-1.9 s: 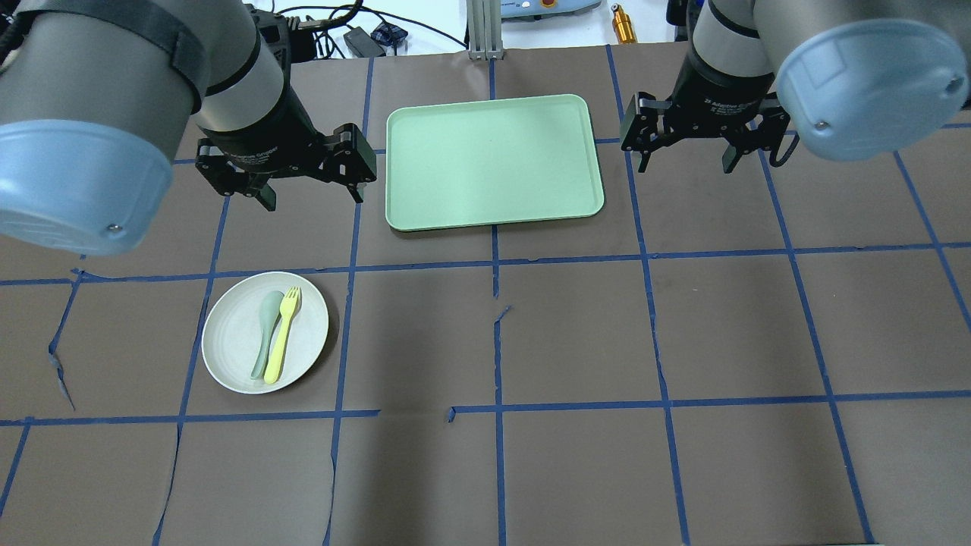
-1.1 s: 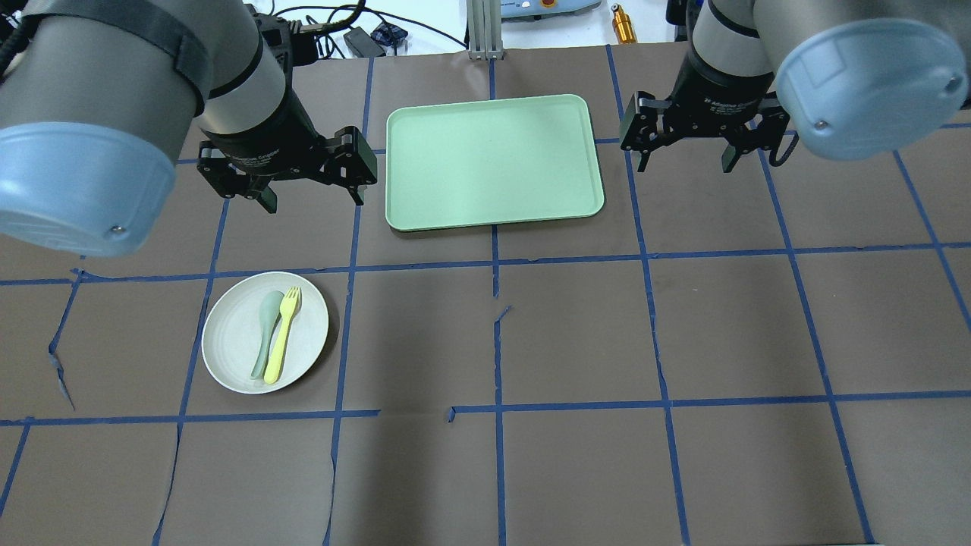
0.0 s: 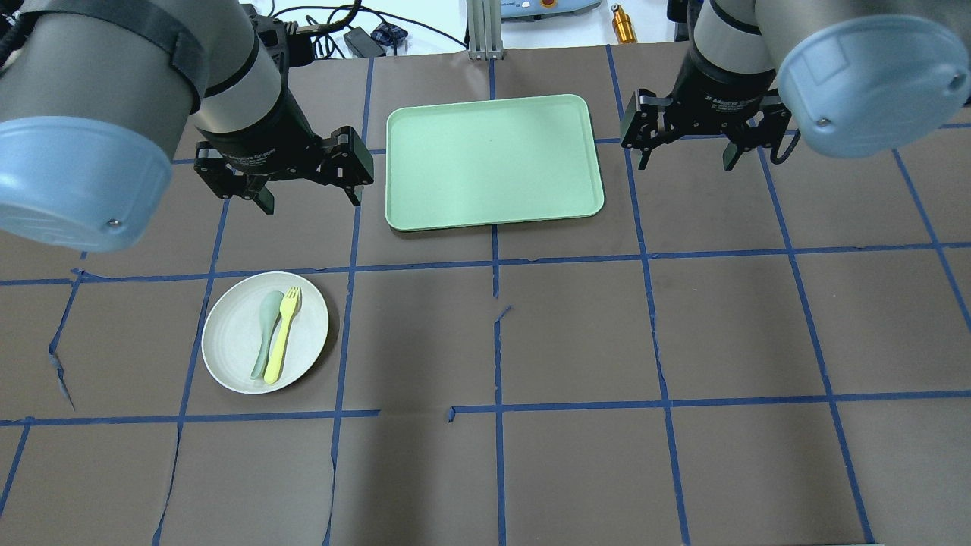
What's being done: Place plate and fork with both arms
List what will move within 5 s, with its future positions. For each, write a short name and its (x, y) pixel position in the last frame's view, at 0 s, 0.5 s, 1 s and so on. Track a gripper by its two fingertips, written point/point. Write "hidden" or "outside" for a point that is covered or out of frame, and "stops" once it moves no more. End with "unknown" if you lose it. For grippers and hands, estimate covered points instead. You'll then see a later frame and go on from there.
white round plate: (265, 332) (265, 332) (265, 332) (265, 332) (265, 332) (280, 317) (326, 267) (371, 216) (446, 177) (491, 156) (493, 157)
yellow plastic fork: (282, 335) (282, 335) (282, 335) (282, 335) (282, 335) (296, 320) (341, 270) (387, 219) (457, 182) (500, 162) (502, 162)
pale green spoon: (267, 332) (267, 332) (267, 332) (267, 332) (267, 332) (281, 317) (325, 270) (370, 222) (442, 184) (486, 164) (488, 164)
robot's left gripper: (275, 206)/(354, 197) (269, 210)/(348, 203) (206, 265)/(273, 260) (193, 320)/(242, 317) (197, 339)/(229, 336) (212, 335)/(216, 334) (250, 291)/(252, 290) (329, 207)/(331, 206) (411, 160)/(413, 159) (439, 164)/(441, 163) (403, 160)/(436, 151)

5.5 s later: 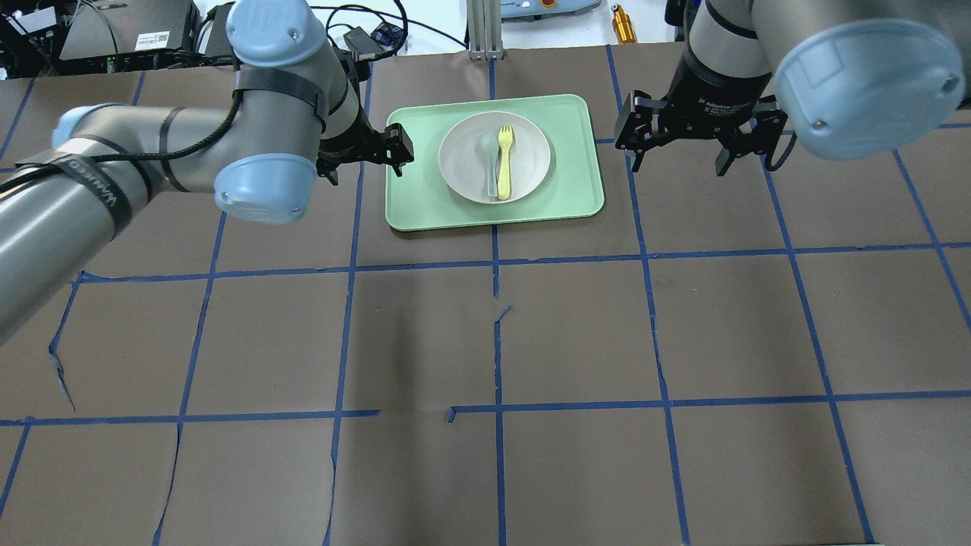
robot's left gripper: (339, 178)/(397, 168) (291, 181)/(365, 174) (285, 183)/(363, 175) (286, 185)/(363, 177) stops
robot's right gripper: (638, 165)/(715, 169) (637, 165)/(715, 170) (631, 167)/(705, 170) (561, 132)/(622, 130) (515, 132)/(564, 136) (503, 158)/(538, 160) (502, 169)/(537, 171) (500, 176)/(534, 177) (503, 178)/(532, 179) (508, 179)/(527, 180) (513, 169)/(525, 169)

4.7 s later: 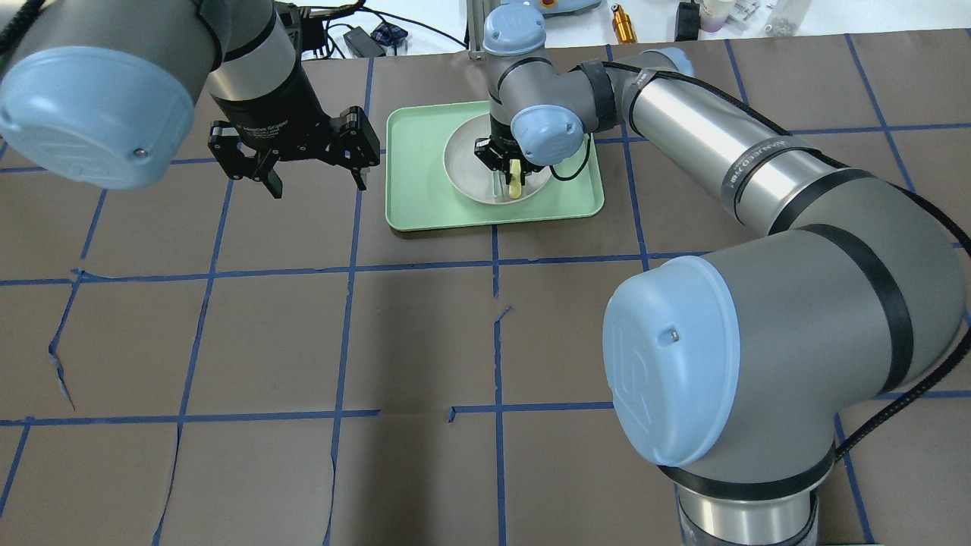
yellow plastic fork: (514, 162) (523, 148) (562, 145) (583, 152) (579, 158) stops
robot's right gripper: (512, 178)/(523, 179) (520, 160)/(532, 160) (573, 149)/(585, 149) (580, 172)/(591, 171) (573, 180)/(595, 179) (577, 169)/(632, 166) (610, 168)/(682, 166) (622, 182)/(699, 180) stops

